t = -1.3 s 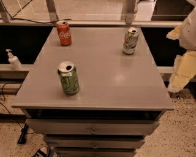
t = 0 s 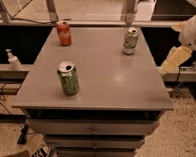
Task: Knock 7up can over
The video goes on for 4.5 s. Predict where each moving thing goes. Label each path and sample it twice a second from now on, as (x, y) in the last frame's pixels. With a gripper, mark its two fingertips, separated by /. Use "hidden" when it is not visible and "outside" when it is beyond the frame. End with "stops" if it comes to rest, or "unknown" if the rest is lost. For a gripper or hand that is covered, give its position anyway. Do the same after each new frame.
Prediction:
white and green 7up can: (130, 41) (130, 41) (130, 41) (129, 41) (125, 42) (121, 42) (112, 48) (103, 55) (102, 55) (101, 55)
robot gripper with yellow fingers: (160, 72)/(172, 27) (150, 66)/(162, 28) (140, 59)/(151, 28) (131, 55)/(141, 28) (125, 55)/(133, 29) (120, 56)/(125, 30) (116, 55)/(117, 29) (115, 55)/(111, 29) (123, 53)/(120, 25) (131, 51)/(130, 22)

